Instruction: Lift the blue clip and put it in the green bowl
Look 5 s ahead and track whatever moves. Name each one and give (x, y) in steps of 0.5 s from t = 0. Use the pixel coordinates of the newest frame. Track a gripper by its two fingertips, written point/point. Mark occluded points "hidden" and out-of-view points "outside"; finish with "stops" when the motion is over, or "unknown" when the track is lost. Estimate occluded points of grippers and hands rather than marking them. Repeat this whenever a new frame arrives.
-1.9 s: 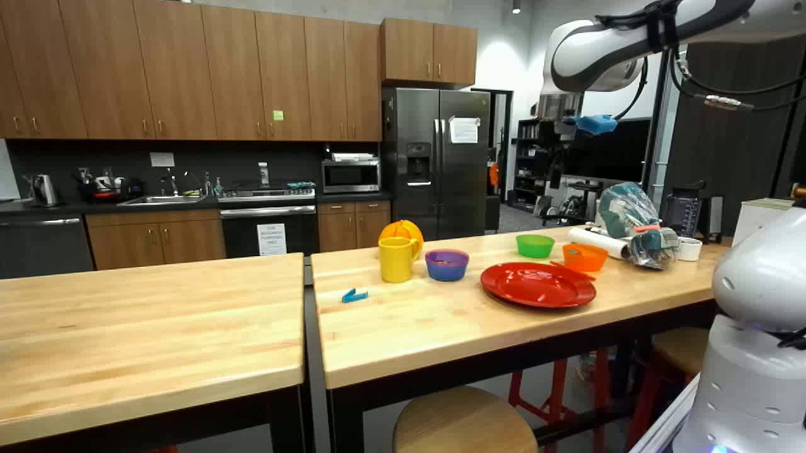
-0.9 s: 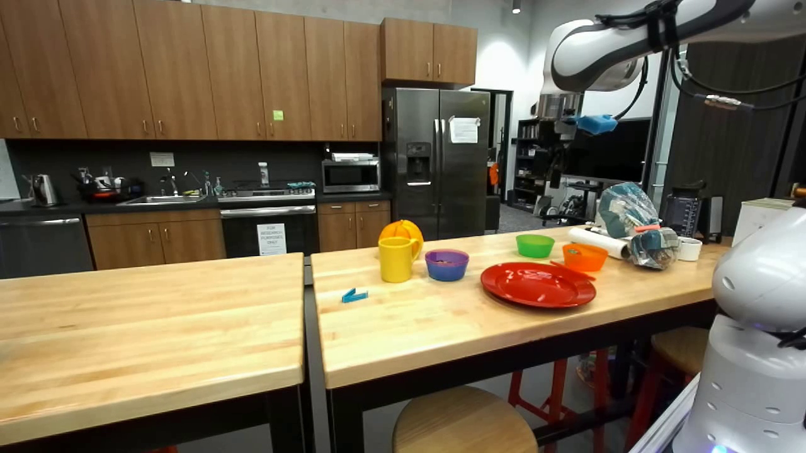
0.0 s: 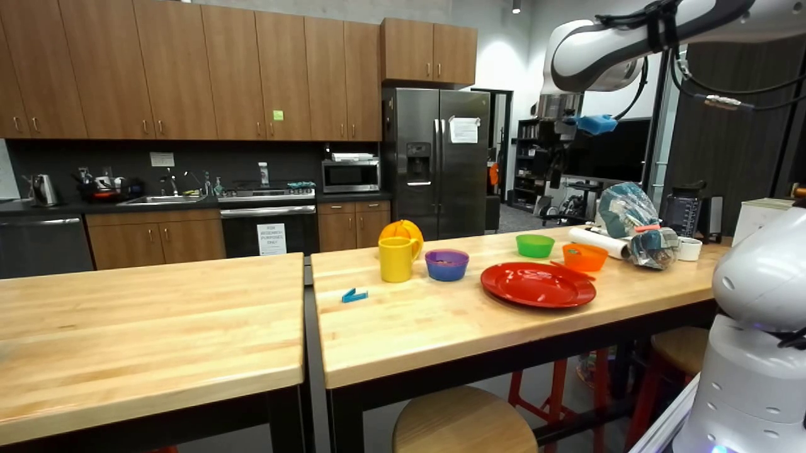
gripper: (553, 190)/(540, 197) (546, 198)/(530, 205) (544, 211)/(527, 218) (527, 217)/(511, 224) (510, 222)/(495, 231) (507, 224)/(493, 233) (503, 225)/(488, 235) (467, 233)/(456, 243) (430, 240)/(429, 251) (406, 250)/(412, 264) (380, 262)/(388, 279)

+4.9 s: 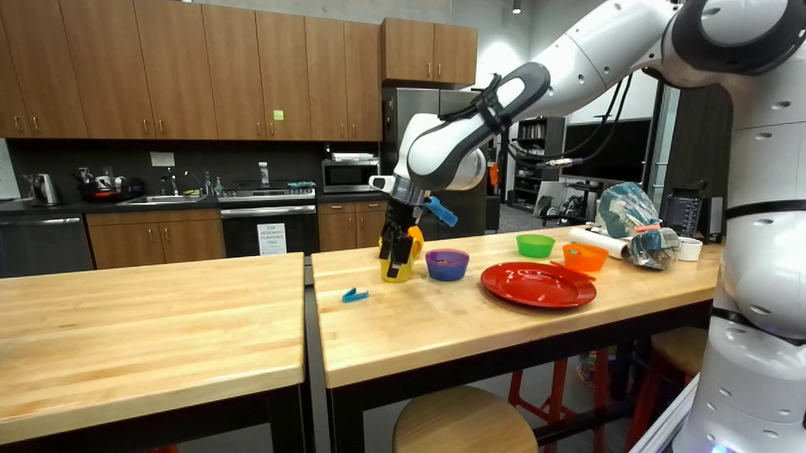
blue clip: (354, 296) (354, 296) (354, 296) (354, 296) (355, 297) (365, 286) (390, 265) (424, 252) (458, 247) (492, 241) (514, 238)
gripper: (383, 260)/(391, 277) (362, 274)/(372, 291) (361, 281)/(371, 297) (352, 281)/(362, 297) (350, 293)/(357, 303) (358, 289)/(359, 291) (387, 265)/(387, 267) (423, 247)/(424, 248) (462, 247)/(462, 248) (493, 243)/(493, 244) (513, 238)/(512, 240)

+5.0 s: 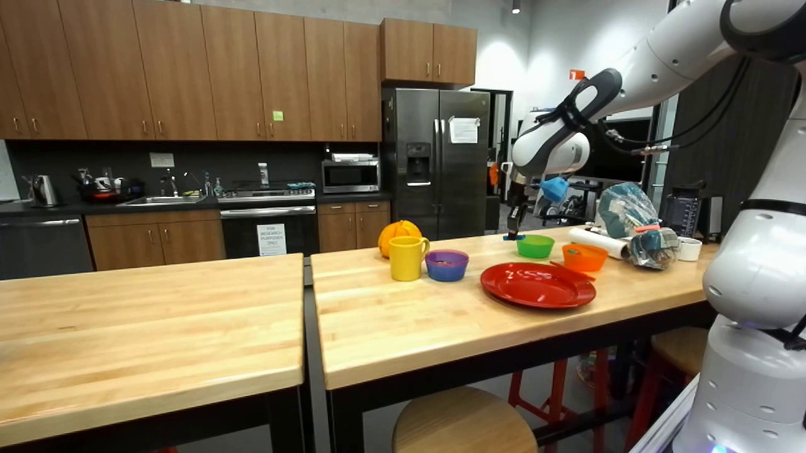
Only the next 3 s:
blue clip: (514, 238) (512, 239) (525, 238) (533, 237) (540, 235) hidden hidden
gripper: (513, 238)/(512, 240) (511, 241)/(510, 242) (523, 239)/(522, 241) (536, 235)/(534, 236) (542, 233)/(538, 235) (541, 229)/(526, 238) (523, 224)/(500, 232)

